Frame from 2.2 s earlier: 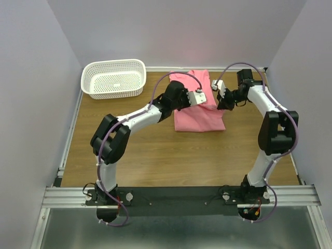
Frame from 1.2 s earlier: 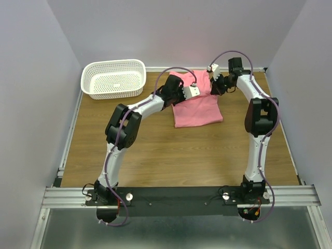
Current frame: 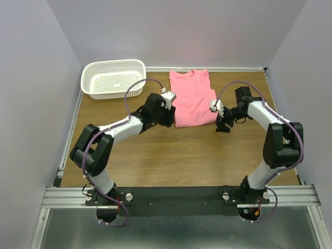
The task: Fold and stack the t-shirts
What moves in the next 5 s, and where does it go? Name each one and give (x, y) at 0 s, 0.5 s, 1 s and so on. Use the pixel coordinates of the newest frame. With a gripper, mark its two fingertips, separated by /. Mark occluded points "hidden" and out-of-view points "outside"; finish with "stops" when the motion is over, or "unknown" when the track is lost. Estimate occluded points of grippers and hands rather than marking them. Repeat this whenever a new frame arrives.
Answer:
pink t-shirt: (193, 99) (193, 98) (192, 98) (195, 106) (197, 120) (198, 135) (196, 126) (190, 119) (189, 119) (186, 118) (185, 118)
robot's left gripper: (168, 117)/(175, 120) (175, 117)/(179, 125) (179, 120)/(180, 128) (180, 122)/(180, 122) (193, 157)/(193, 157) (189, 165)/(189, 165) (175, 117)/(175, 117) (169, 117)/(169, 117) (166, 113)/(166, 113) (144, 89)/(160, 97) (141, 114)/(156, 120)
robot's right gripper: (216, 131)/(217, 120) (216, 128)/(216, 117) (215, 125)/(215, 116) (215, 120)/(215, 120) (227, 146)/(227, 146) (228, 145)/(228, 145) (210, 100)/(210, 100) (202, 100)/(202, 100) (199, 99)/(200, 99) (201, 95)/(211, 91) (202, 116)/(209, 116)

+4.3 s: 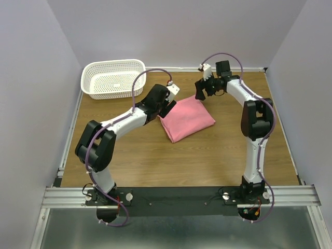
pink t-shirt: (187, 118) (185, 118) (185, 121) (222, 111) (243, 100) (243, 100) (243, 100) (244, 97) (244, 93) (238, 94) (236, 94)
robot's left gripper: (152, 99)/(164, 108) (142, 104)/(158, 110) (139, 116)/(153, 122) (141, 118)/(155, 124) stops
robot's right gripper: (196, 98)/(205, 91) (202, 109)/(212, 107) (204, 124)/(205, 124) (240, 107)/(240, 107) (262, 99)/(268, 99) (238, 101)/(246, 97) (222, 107)/(228, 104) (224, 103)/(224, 103) (224, 87)/(224, 87) (216, 92)/(219, 92) (213, 98)/(218, 96)

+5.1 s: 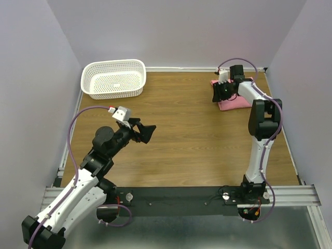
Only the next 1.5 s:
robot's left gripper: (141, 118)/(155, 125) (140, 117)/(155, 123) (104, 103)/(121, 100) (94, 104)/(113, 104)
robot's right gripper: (213, 101)/(217, 99) (212, 106)/(218, 103) (256, 102)/(272, 103) (266, 110)/(284, 116)

